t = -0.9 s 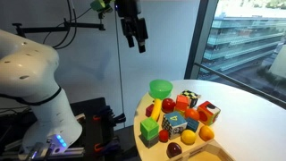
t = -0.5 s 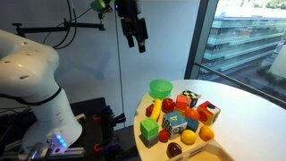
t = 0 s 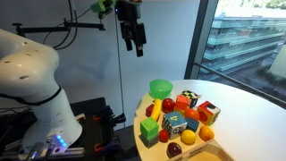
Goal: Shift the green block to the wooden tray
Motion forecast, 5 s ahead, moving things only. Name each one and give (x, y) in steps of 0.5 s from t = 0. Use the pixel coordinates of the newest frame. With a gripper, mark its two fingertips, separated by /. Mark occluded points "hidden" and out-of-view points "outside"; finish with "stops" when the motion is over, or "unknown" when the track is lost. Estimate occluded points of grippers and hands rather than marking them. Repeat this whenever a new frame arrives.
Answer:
gripper: (139, 57)/(130, 51) (134, 74)/(126, 66) (136, 90)/(128, 79) (144, 101)/(133, 89) (144, 105)/(132, 93) (144, 110)/(133, 97) (151, 122)/(139, 108) (153, 127)/(142, 112) (153, 132)/(143, 117) (151, 135)/(143, 123) (151, 134)/(146, 124)

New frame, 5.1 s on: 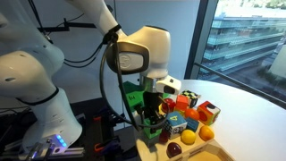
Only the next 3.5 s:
gripper: (152, 133)/(147, 124) (157, 145)/(152, 132) outside/(156, 155) outside outside/(161, 155) (158, 156)/(153, 134) (156, 130)/(150, 113) (154, 105)/(146, 92)

